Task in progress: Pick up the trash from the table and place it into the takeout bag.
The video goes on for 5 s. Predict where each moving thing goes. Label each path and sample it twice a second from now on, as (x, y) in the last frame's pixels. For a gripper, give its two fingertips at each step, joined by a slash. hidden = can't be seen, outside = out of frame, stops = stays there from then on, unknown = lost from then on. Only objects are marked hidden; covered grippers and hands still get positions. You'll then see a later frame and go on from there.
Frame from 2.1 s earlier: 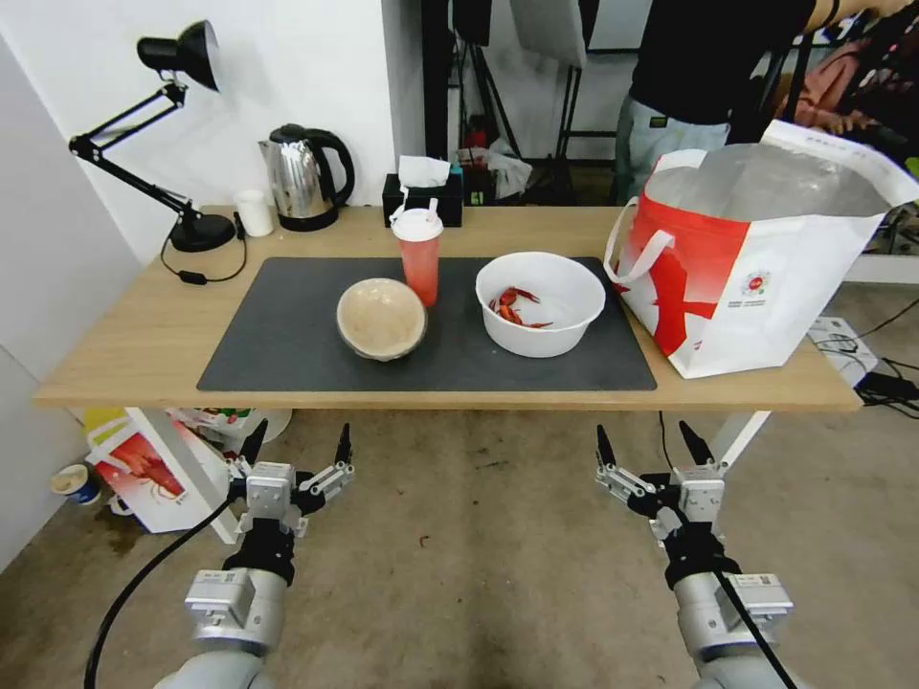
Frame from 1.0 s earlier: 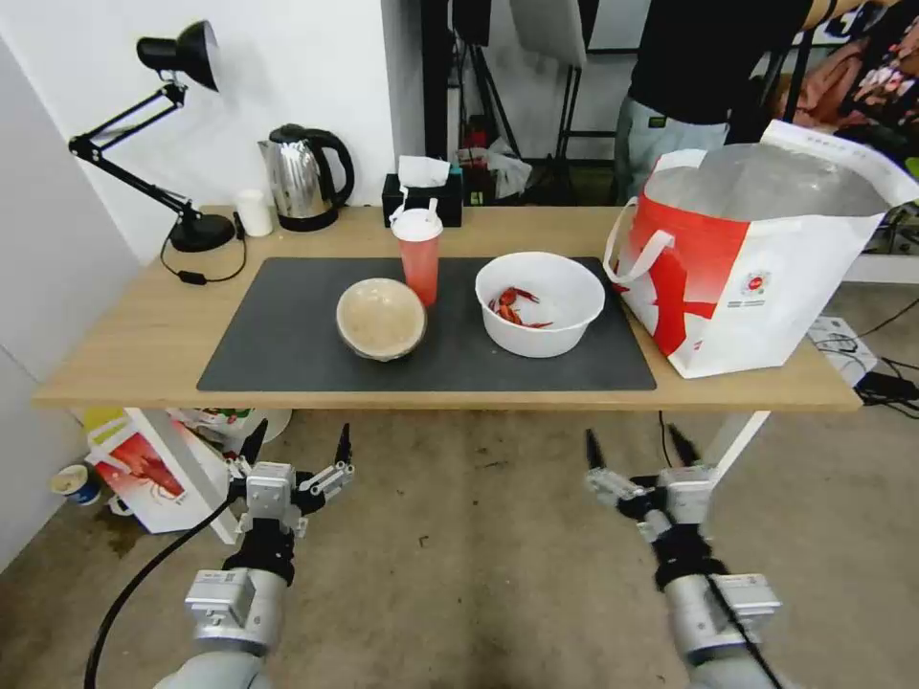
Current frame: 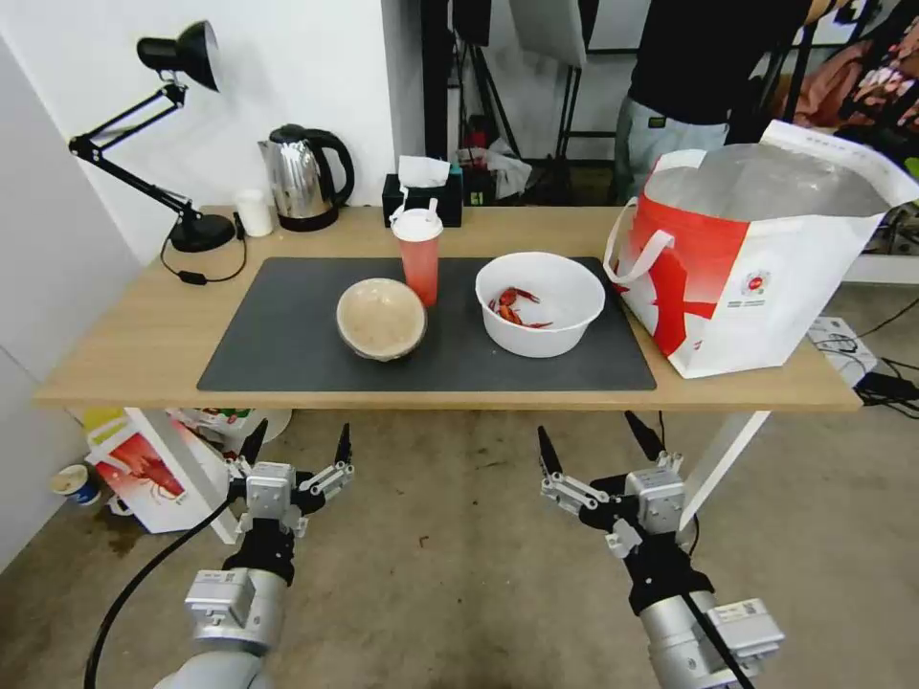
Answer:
robot's right gripper: (624, 416)/(540, 430) (635, 385)/(550, 405) (667, 307)/(580, 340) (641, 205)/(567, 249) (563, 220)/(534, 286) (556, 261)/(553, 330) (564, 276)/(583, 343) (549, 283)/(570, 349) (543, 289)/(562, 352) (551, 294)/(566, 351) (561, 301)/(573, 356)

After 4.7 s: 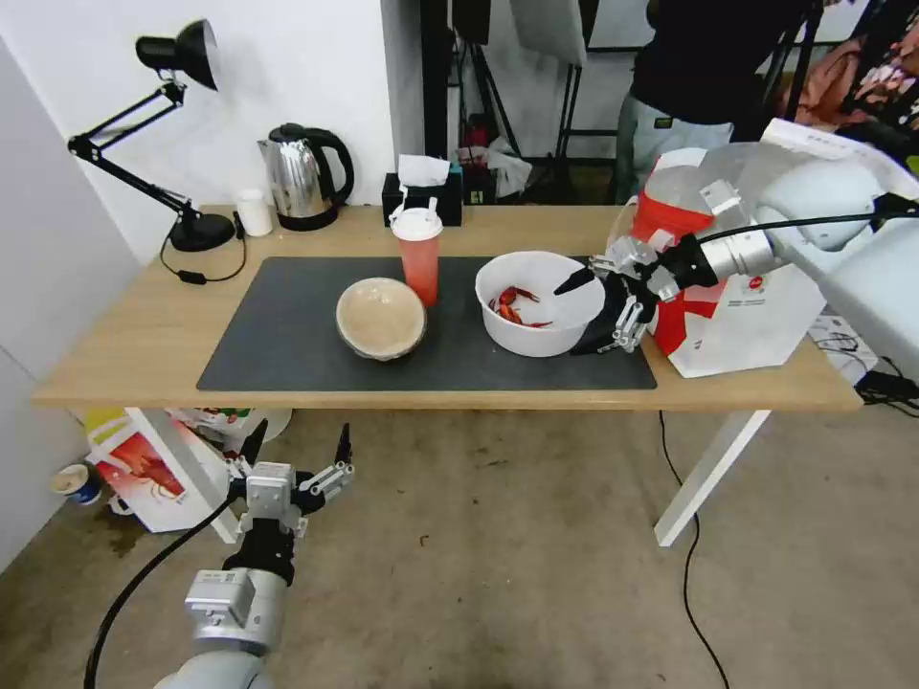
robot's right gripper: (557, 295)/(572, 353) (570, 298)/(580, 350) (578, 284)/(588, 335) (574, 282)/(583, 329) (570, 292)/(580, 338) (566, 305)/(579, 350) (557, 312)/(571, 357) (552, 312)/(566, 357) (544, 316)/(558, 359) (541, 332)/(549, 357) (545, 343)/(545, 345)

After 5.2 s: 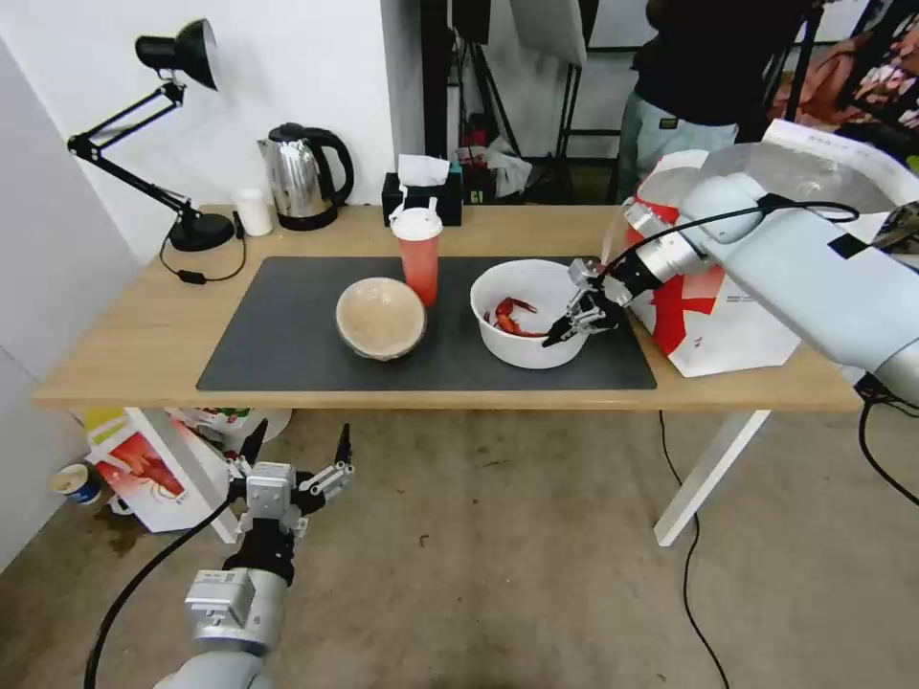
white plastic bowl with crayfish shells: (533, 313) (533, 313) (530, 304) (533, 283) (531, 262) (523, 216) (514, 152) (531, 110) (589, 103) (646, 95) (692, 113)
robot's right gripper: (545, 343)/(545, 343) (547, 349)/(547, 349) (545, 321)/(545, 321) (543, 279)/(543, 279) (539, 262)/(539, 262) (532, 219)/(532, 219) (521, 139)/(521, 139) (531, 68)/(531, 68) (602, 47)/(602, 47) (661, 65)/(661, 66) (723, 94)/(723, 94)

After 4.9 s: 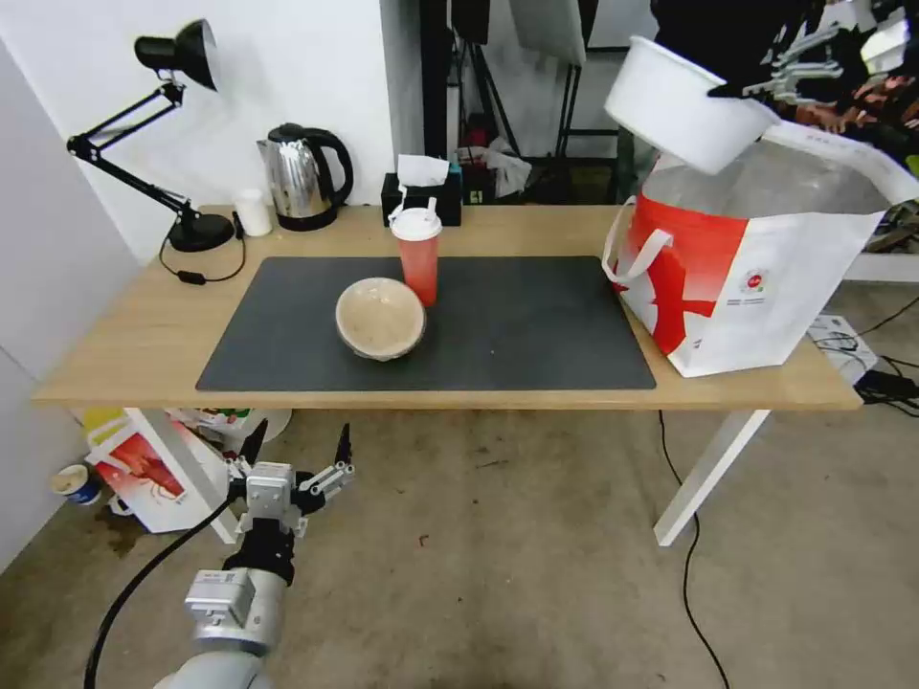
white plastic bowl with crayfish shells: (688, 106) (707, 138) (714, 161) (710, 177) (708, 189) hidden hidden hidden hidden hidden hidden
robot's right gripper: (713, 90)/(713, 90) (735, 121)/(735, 121) (735, 150)/(735, 150) (728, 176)/(728, 176) (719, 186)/(717, 191) (729, 162)/(718, 192) (729, 134)/(714, 175) (763, 36)/(725, 74) (667, 56)/(602, 73) (613, 151)/(545, 159) (651, 231)/(571, 238)

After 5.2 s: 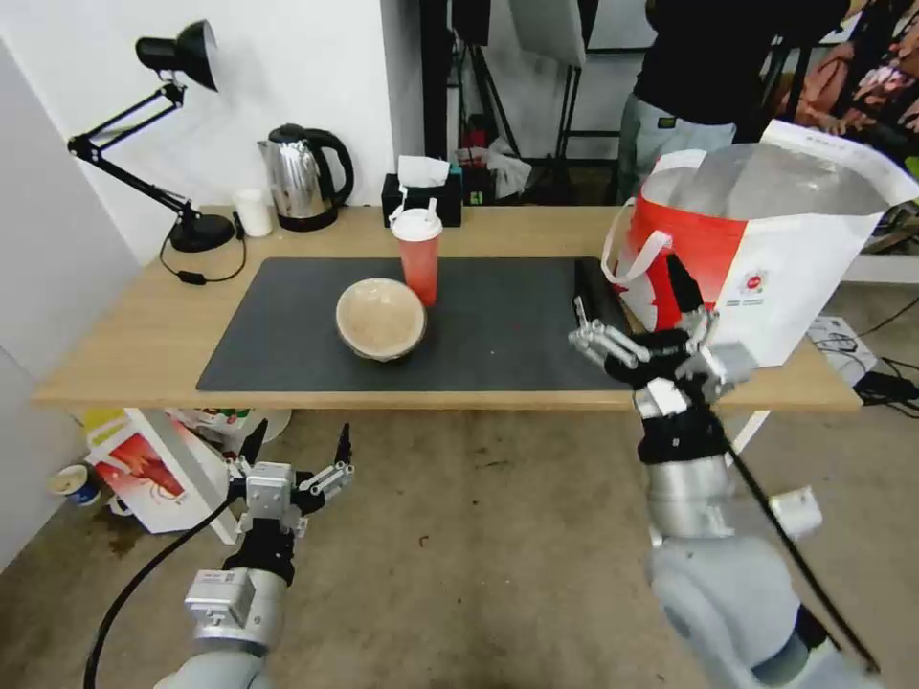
robot's right gripper: (668, 256)/(581, 263) (659, 349)/(571, 358) (659, 388)/(569, 402) (678, 416)/(588, 421) (672, 433)/(586, 433) (663, 438)/(582, 437) (656, 439)/(577, 438) (662, 431)/(580, 430) (682, 390)/(588, 393) (608, 285)/(535, 307) (548, 252)/(494, 281)

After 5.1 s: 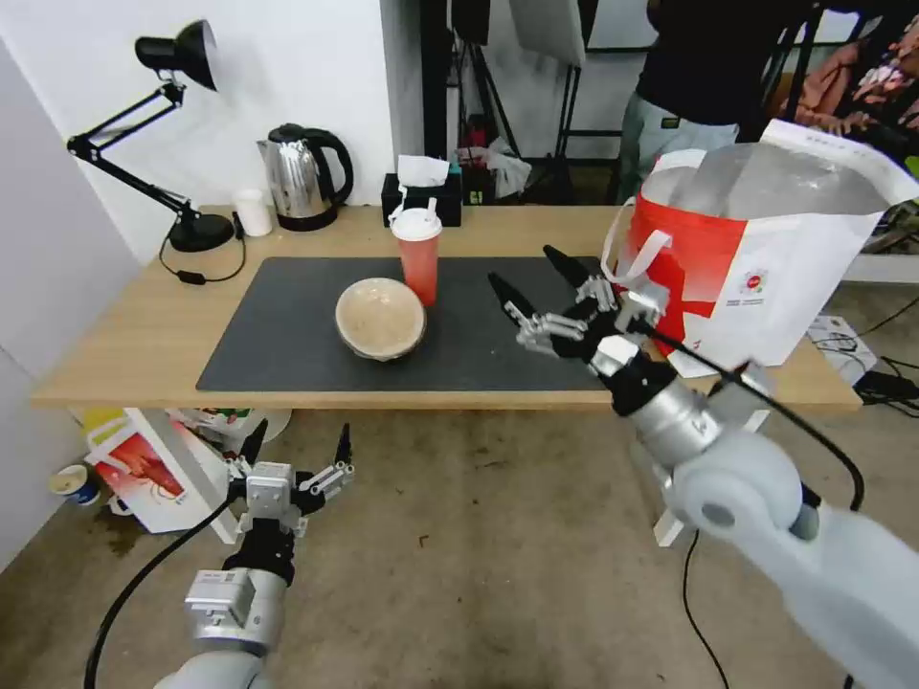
robot's right gripper: (541, 248)/(489, 273) (498, 229)/(456, 249) (530, 215)/(482, 225) (534, 228)/(487, 236) (530, 230)/(485, 235) (516, 236)/(471, 245) (504, 246)/(459, 257) (490, 245)/(446, 259) (472, 240)/(428, 254) (470, 236)/(427, 250) (460, 235)/(417, 250)

